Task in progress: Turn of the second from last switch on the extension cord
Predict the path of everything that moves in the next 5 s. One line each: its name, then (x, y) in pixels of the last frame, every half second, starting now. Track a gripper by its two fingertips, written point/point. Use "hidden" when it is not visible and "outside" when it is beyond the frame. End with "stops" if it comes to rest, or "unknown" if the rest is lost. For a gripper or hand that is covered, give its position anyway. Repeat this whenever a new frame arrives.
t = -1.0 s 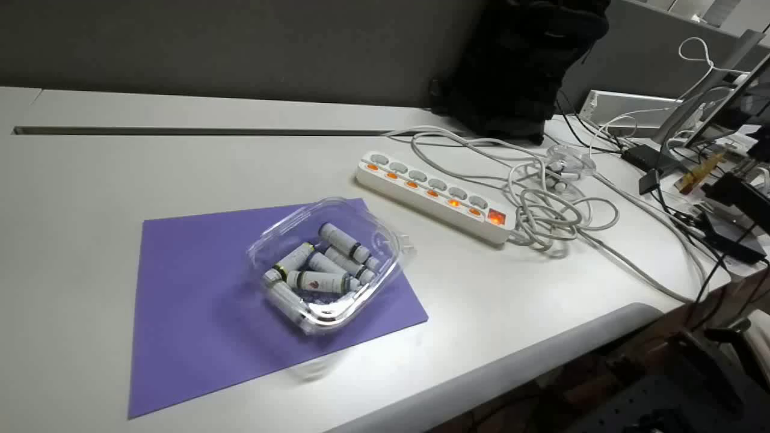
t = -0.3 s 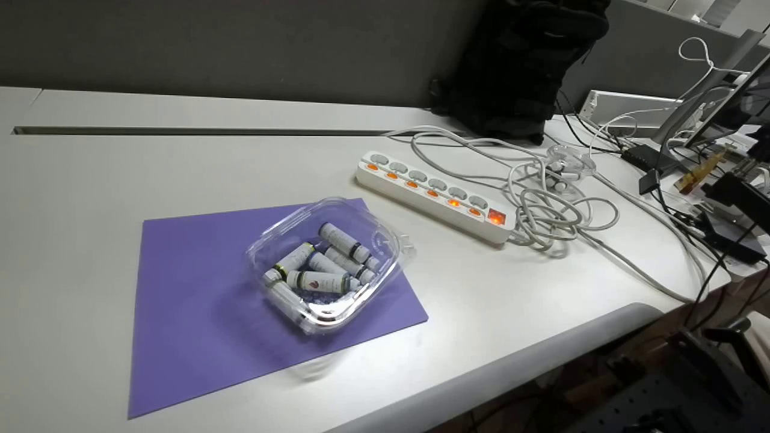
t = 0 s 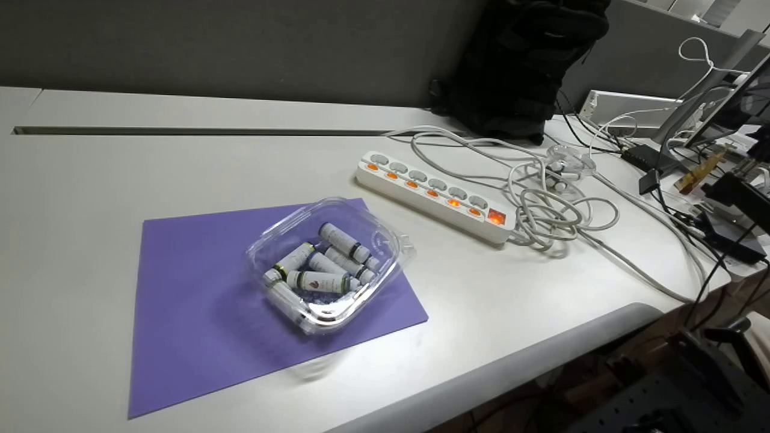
black robot gripper: outside outside (469, 75)/(508, 95) (487, 115)/(498, 121) (490, 127)/(496, 131) (493, 130)/(499, 133) (489, 150)/(495, 152) (471, 169)/(477, 171) (458, 181)/(464, 183) (453, 191)/(459, 194) (455, 199)/(461, 201)

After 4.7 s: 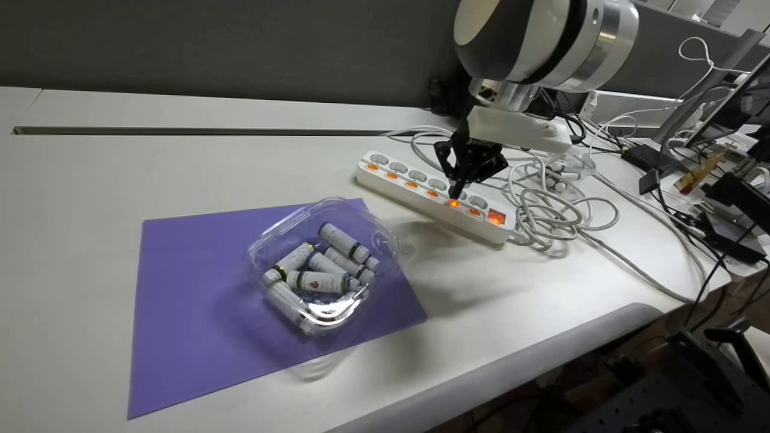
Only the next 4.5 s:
white power strip with orange switches: (436, 197) (436, 197) (436, 197) (436, 197) (435, 197) (434, 196) (433, 195) (427, 194) (413, 195) (405, 196)
black robot gripper: (451, 196)/(457, 198) (458, 201)/(464, 203) (461, 204)/(467, 205) (457, 203)/(463, 204) (454, 203)/(460, 204) (453, 203)/(459, 204) (451, 203)/(457, 204) (445, 201)/(451, 203) (434, 202)/(440, 203) (428, 203)/(434, 204)

